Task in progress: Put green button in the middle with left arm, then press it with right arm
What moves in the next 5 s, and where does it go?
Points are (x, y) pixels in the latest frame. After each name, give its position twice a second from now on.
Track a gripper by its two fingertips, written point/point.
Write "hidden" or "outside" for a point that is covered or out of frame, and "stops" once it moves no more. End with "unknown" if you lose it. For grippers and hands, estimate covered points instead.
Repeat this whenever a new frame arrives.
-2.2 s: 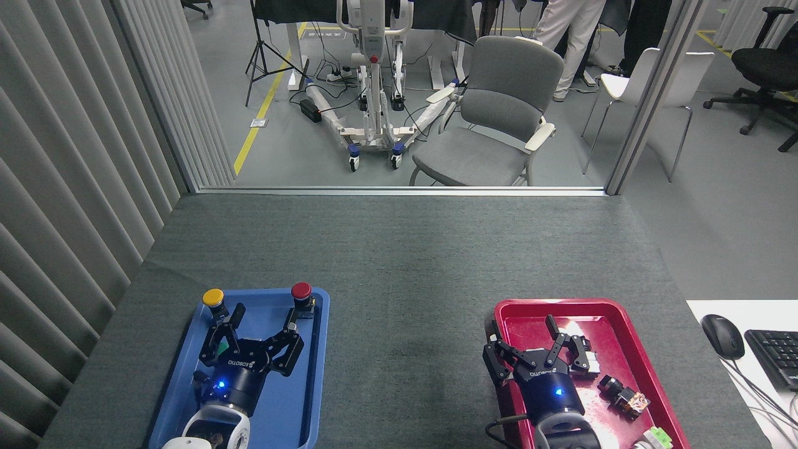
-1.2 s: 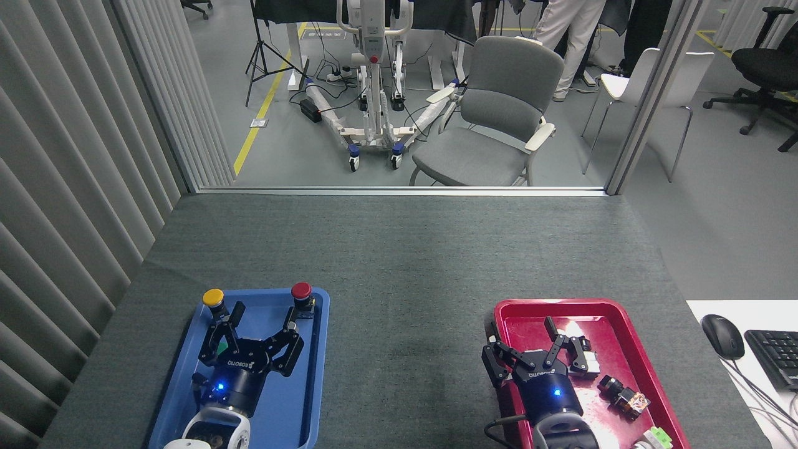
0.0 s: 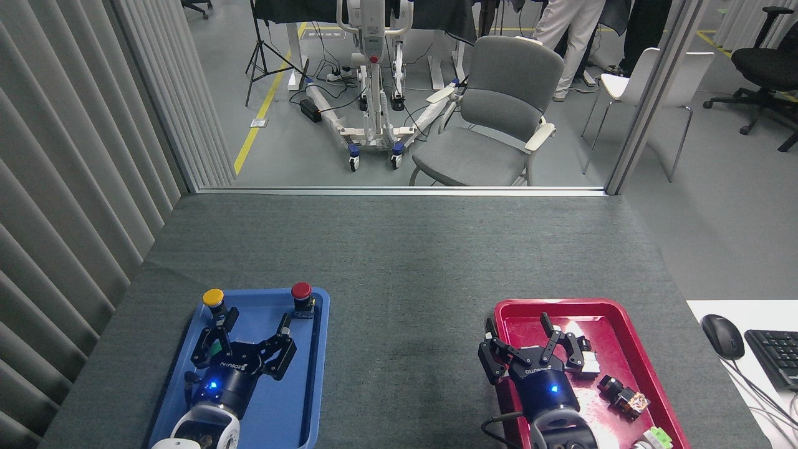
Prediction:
green push button: (221, 362) (221, 362) (221, 362) (221, 362) (220, 361) (218, 360) (246, 355) (330, 344) (371, 337) (374, 346) (380, 349)
robot's left gripper: (238, 306)/(285, 311) (236, 352)/(284, 359) (203, 384)/(253, 385) (194, 372)/(243, 369) (194, 366)/(233, 361) (221, 356)/(221, 356) (261, 345)/(261, 345) (367, 324)/(367, 324) (384, 327)/(384, 327) (383, 343)/(388, 344) (385, 341)/(402, 346)

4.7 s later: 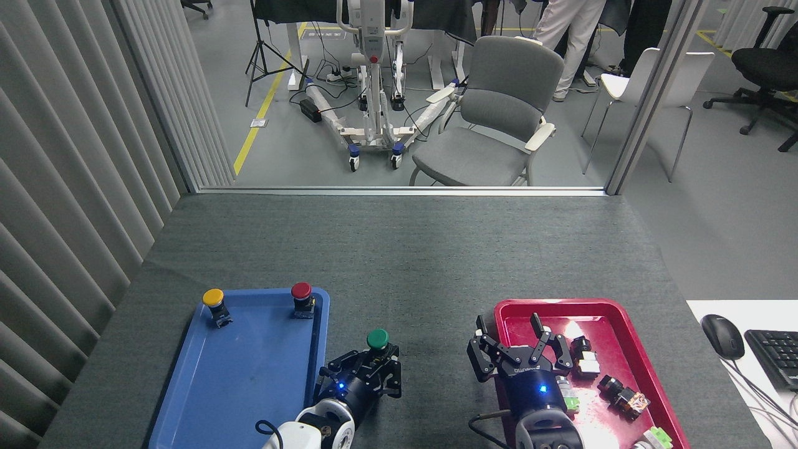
green push button: (378, 348) (381, 349) (391, 359) (394, 363) stops
robot's left gripper: (387, 343)/(393, 344) (382, 343)/(402, 348) (374, 342)/(409, 351) (365, 342)/(407, 352) (356, 345)/(399, 355) (296, 359)/(342, 369) (202, 354)/(255, 348) (198, 335)/(249, 325) (215, 338)/(266, 329) (241, 326)/(288, 327) (255, 326)/(301, 331)
robot's right gripper: (530, 314)/(480, 317) (525, 309)/(476, 312) (516, 307)/(466, 310) (513, 310)/(463, 314) (508, 312)/(457, 316) (509, 312)/(459, 317) (457, 319)/(431, 325) (405, 339)/(405, 339) (396, 341)/(396, 341) (391, 352)/(391, 352) (394, 353)/(387, 357)

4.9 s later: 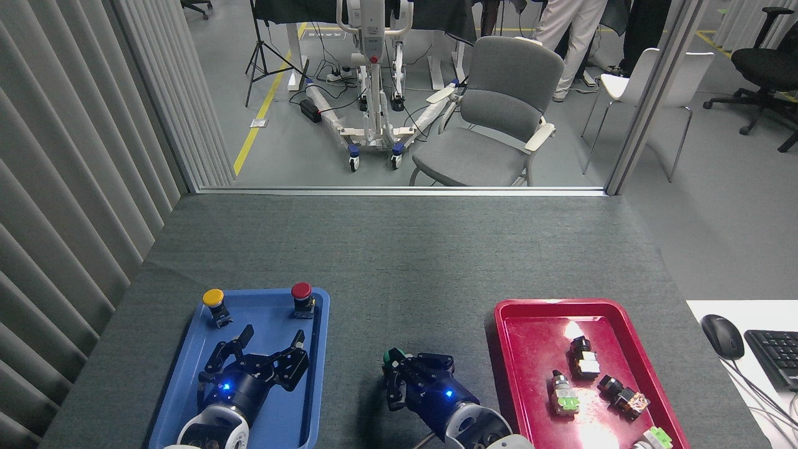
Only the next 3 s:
robot's left gripper: (253, 325)/(300, 330) (268, 324)/(313, 332) (272, 321)/(316, 330) (271, 318)/(316, 328) (271, 316)/(315, 324) (270, 321)/(313, 327) (271, 324)/(315, 330)
robot's right gripper: (392, 355)/(391, 356) (412, 337)/(383, 350) (441, 321)/(395, 333) (499, 311)/(450, 312) (522, 303)/(473, 305) (532, 307)/(483, 309) (541, 316)/(493, 316)

